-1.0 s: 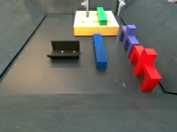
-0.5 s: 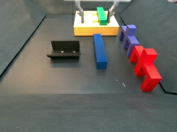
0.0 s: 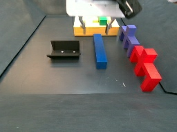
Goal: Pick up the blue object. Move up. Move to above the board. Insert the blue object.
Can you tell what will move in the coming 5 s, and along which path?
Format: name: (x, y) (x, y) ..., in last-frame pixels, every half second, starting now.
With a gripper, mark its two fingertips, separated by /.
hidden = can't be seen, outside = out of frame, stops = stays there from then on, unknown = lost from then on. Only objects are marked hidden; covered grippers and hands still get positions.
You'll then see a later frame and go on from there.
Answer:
blue rectangular bar: (100, 51) (100, 51) (100, 51) (101, 51) (102, 51) (102, 51) (103, 49) (104, 41) hidden hidden hidden
gripper: (85, 33)/(105, 33) (88, 44)/(107, 44) (91, 47)/(110, 47) (97, 47)/(105, 47) (96, 47)/(104, 48) (96, 47)/(104, 47) (97, 48)/(105, 48) (97, 33)/(107, 33) outside outside outside

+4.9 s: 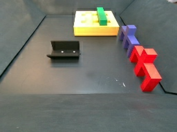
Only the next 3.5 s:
blue rectangular bar: hidden hidden hidden (85, 1) (87, 7) (88, 14) (89, 15) (90, 16)
gripper: outside outside outside outside (83, 4)/(90, 5) (84, 12)/(91, 12) (84, 13)/(91, 13) (86, 14)/(92, 14)

